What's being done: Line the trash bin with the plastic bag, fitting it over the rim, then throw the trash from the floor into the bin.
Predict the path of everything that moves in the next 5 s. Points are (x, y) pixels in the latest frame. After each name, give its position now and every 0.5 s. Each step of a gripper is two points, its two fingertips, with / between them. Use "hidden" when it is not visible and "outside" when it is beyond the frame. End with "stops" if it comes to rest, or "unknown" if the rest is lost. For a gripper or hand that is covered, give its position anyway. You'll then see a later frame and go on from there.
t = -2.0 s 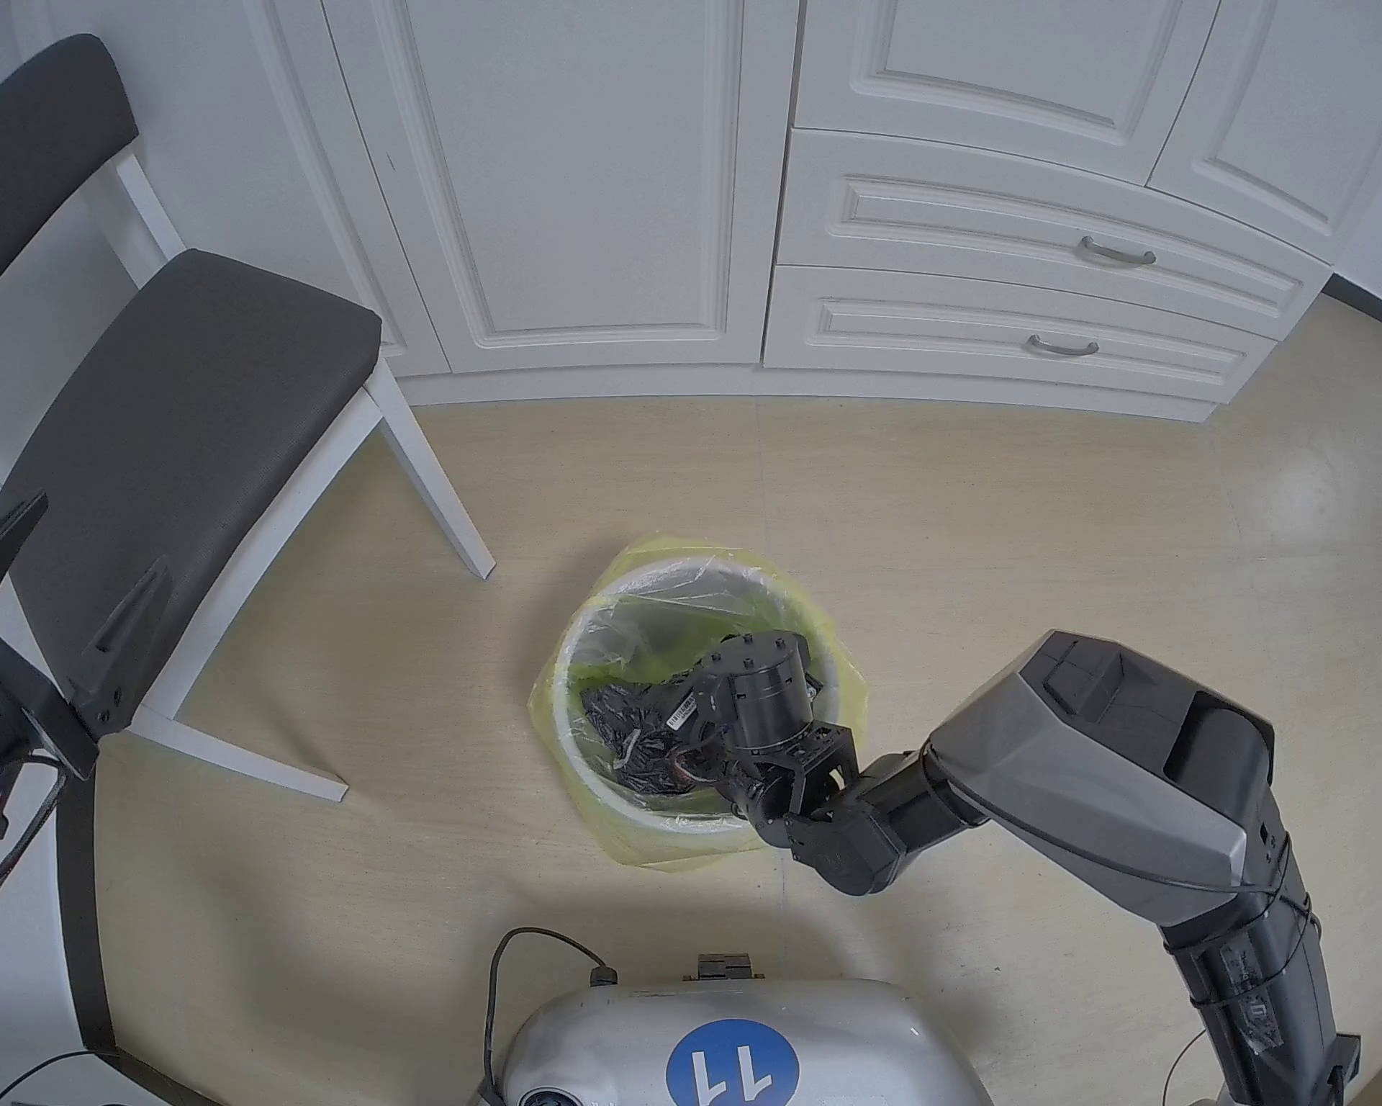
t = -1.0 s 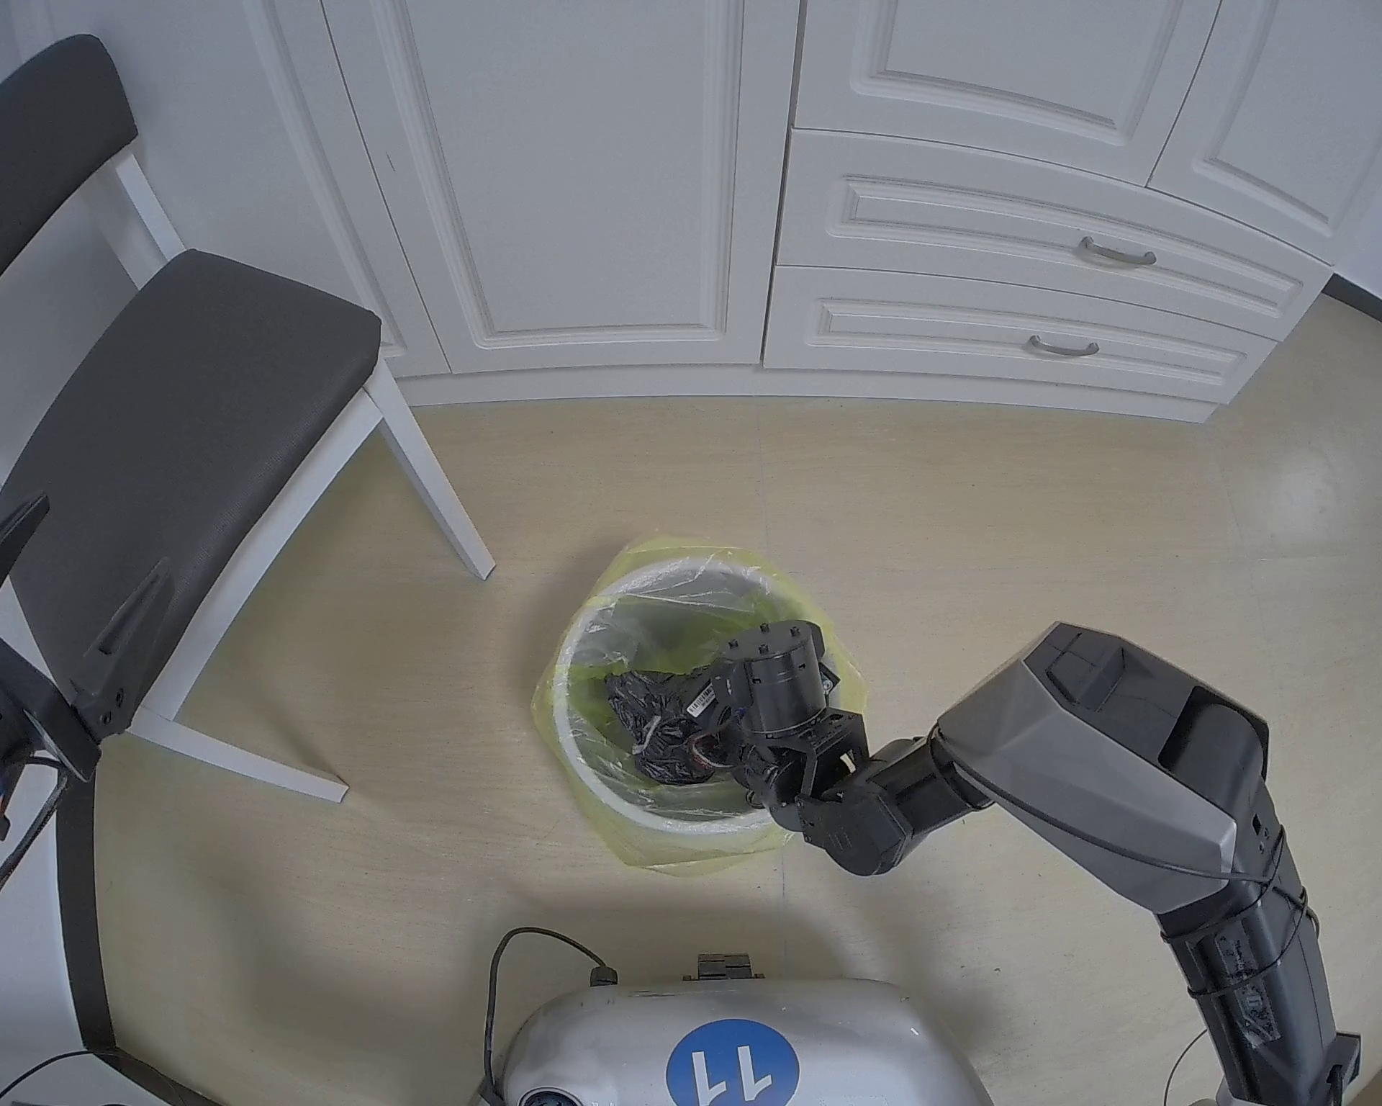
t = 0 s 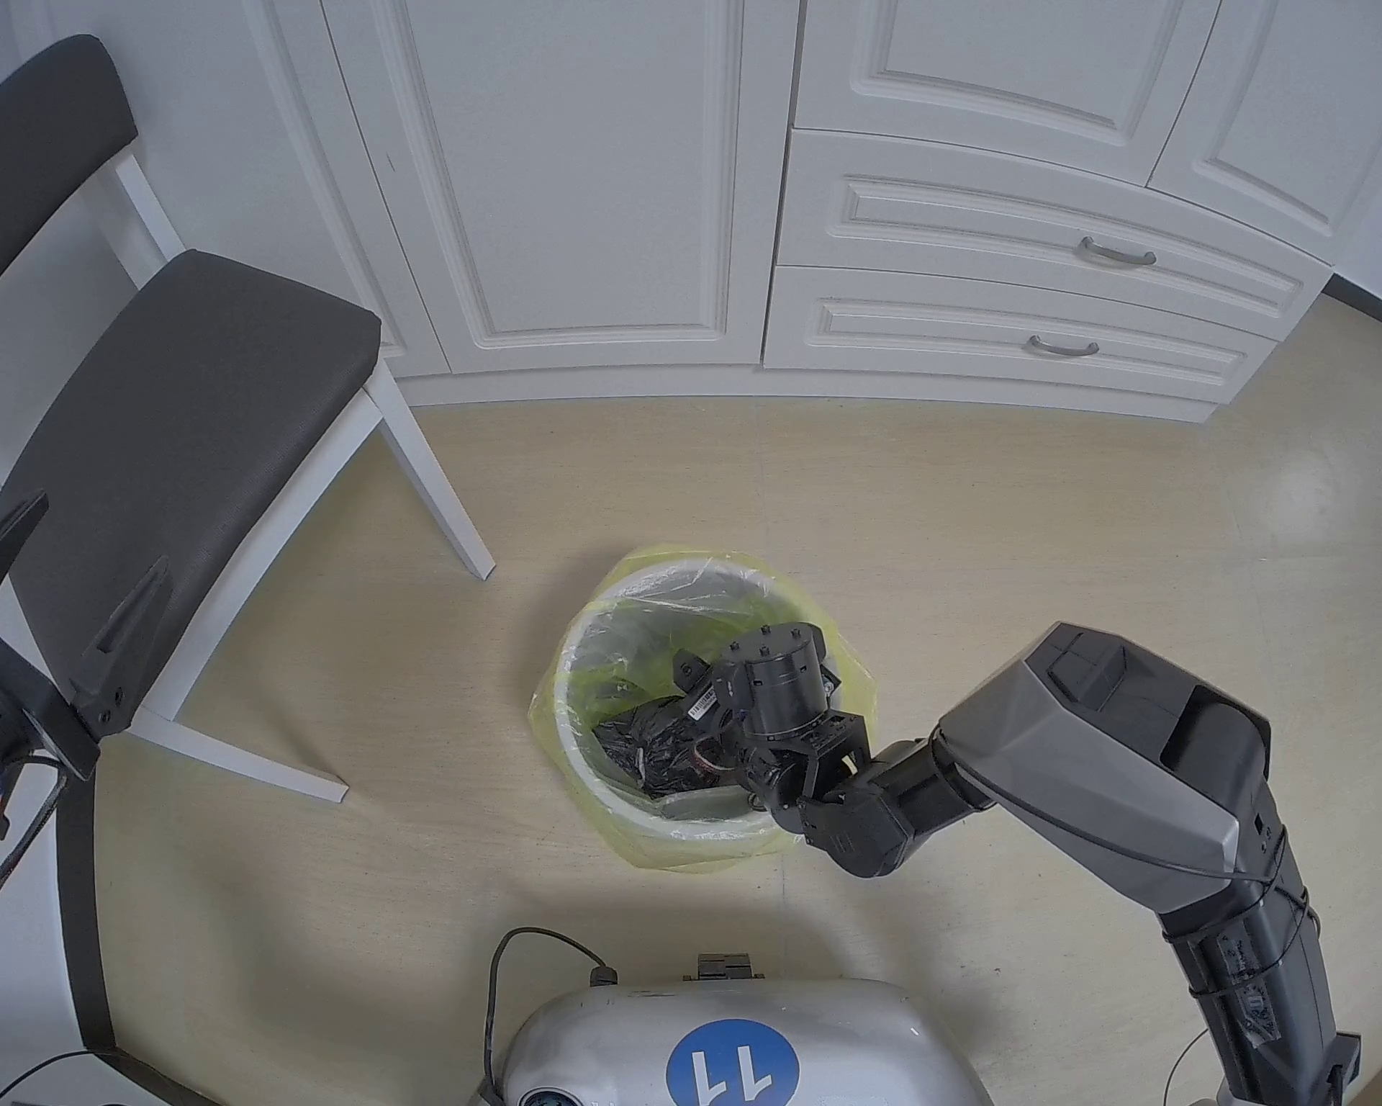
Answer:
robot's left gripper: (44, 504)/(161, 568) (41, 500)/(159, 564) (42, 500)/(159, 565) (45, 500)/(163, 564) (55, 494)/(172, 548) (100, 526)/(221, 584) (130, 563)/(251, 623) (97, 614)/(209, 648) (91, 665)/(204, 703) (68, 687)/(179, 726) outside/(66, 577)
robot's right gripper: (682, 662)/(759, 723) (669, 638)/(750, 704) (705, 534)/(787, 614) (750, 498)/(839, 568) (792, 514)/(895, 536) (892, 606)/(1009, 561) (1049, 616)/(1160, 567) (1163, 622)/(1263, 592) (1259, 616)/(1351, 598) (1345, 672)/outside outside

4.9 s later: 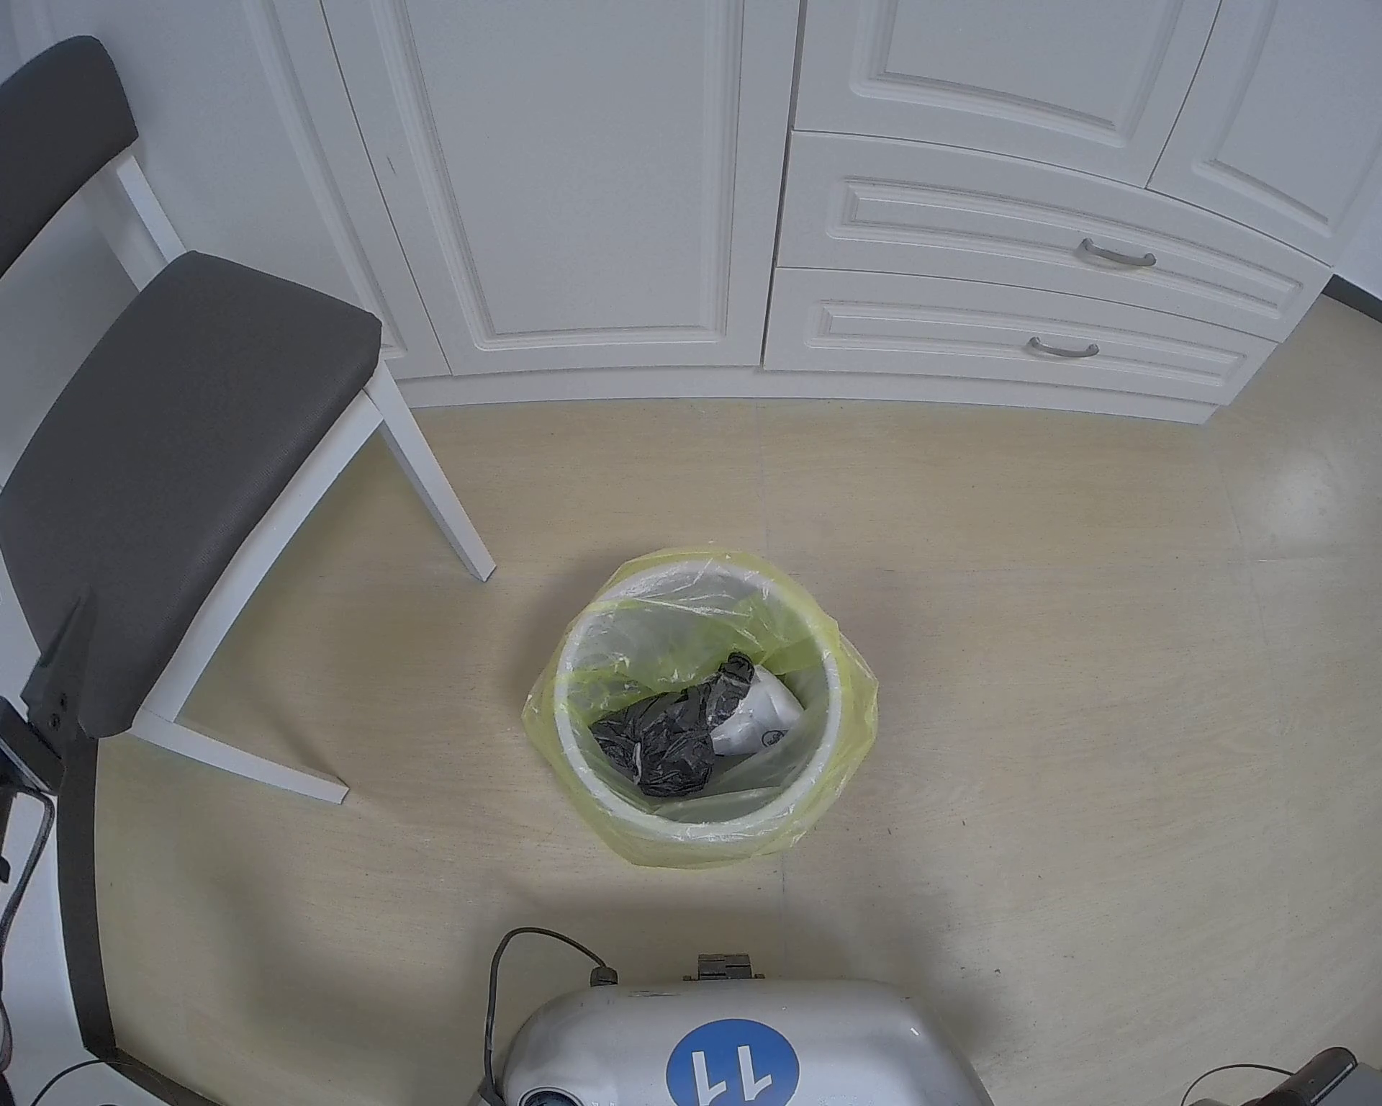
robot's left gripper: outside/(83, 593) outside/(55, 701) outside outside outside outside outside outside/(67, 905) (28, 909)/(132, 957) (52, 922)/(154, 975) (68, 934)/(170, 988)
robot's right gripper: outside outside outside outside outside outside outside outside outside outside (1345, 883)/outside

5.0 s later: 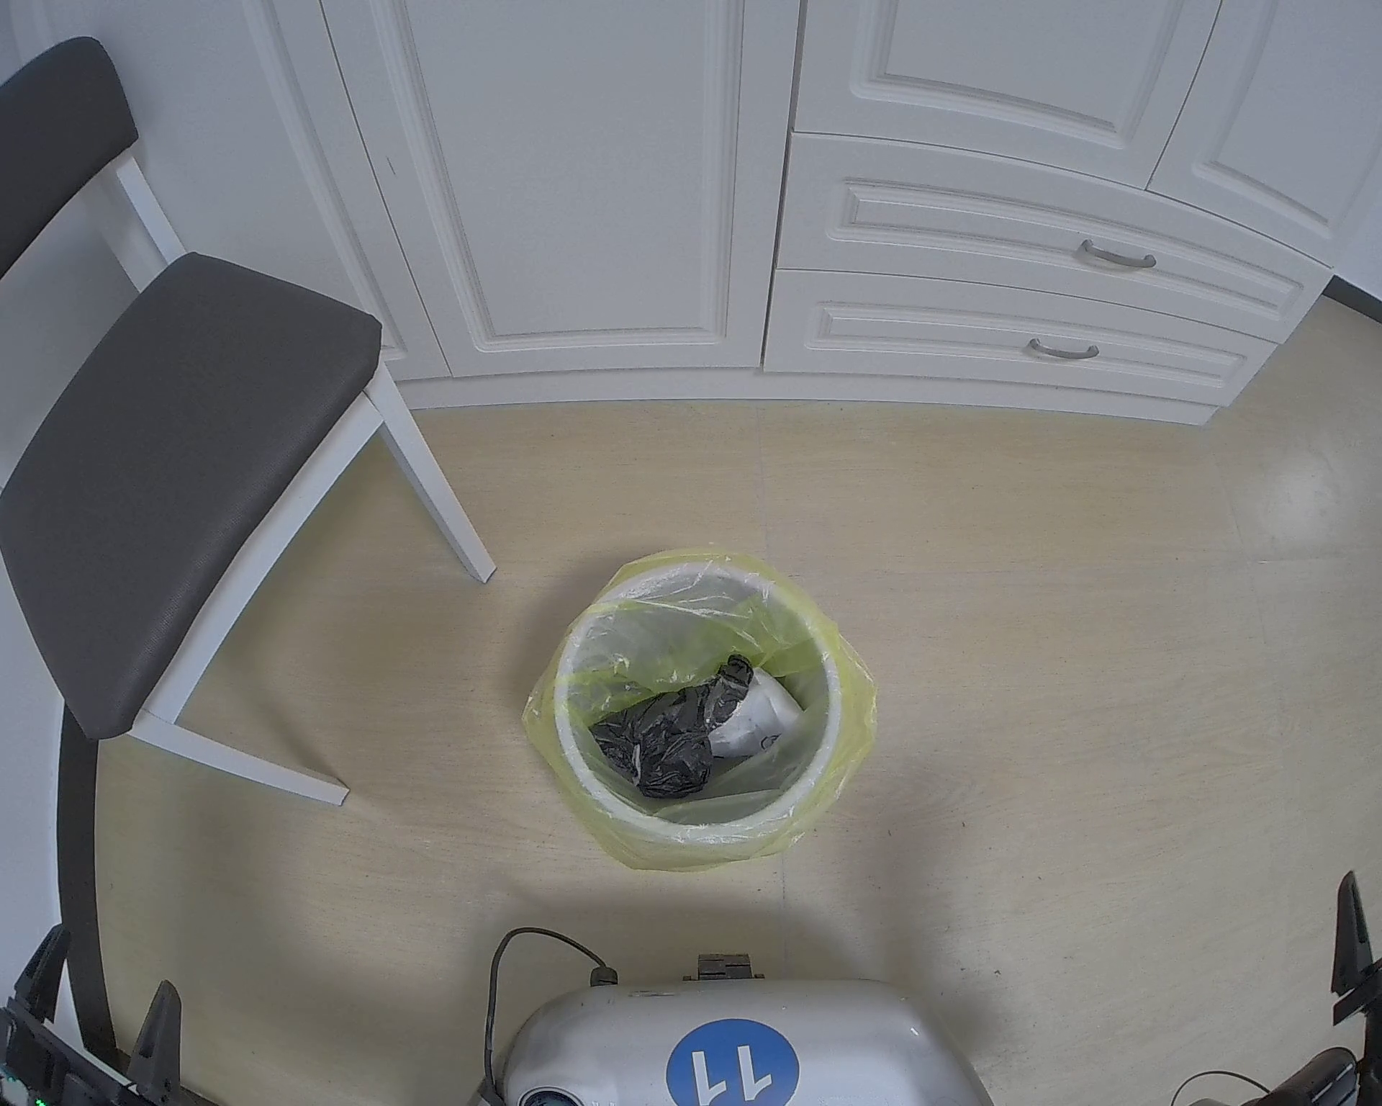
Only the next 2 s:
robot's right gripper: (1345, 883)/outside (1318, 909)/outside (1306, 919)/outside (1304, 922)/(1377, 877) (1295, 932)/(1366, 880)

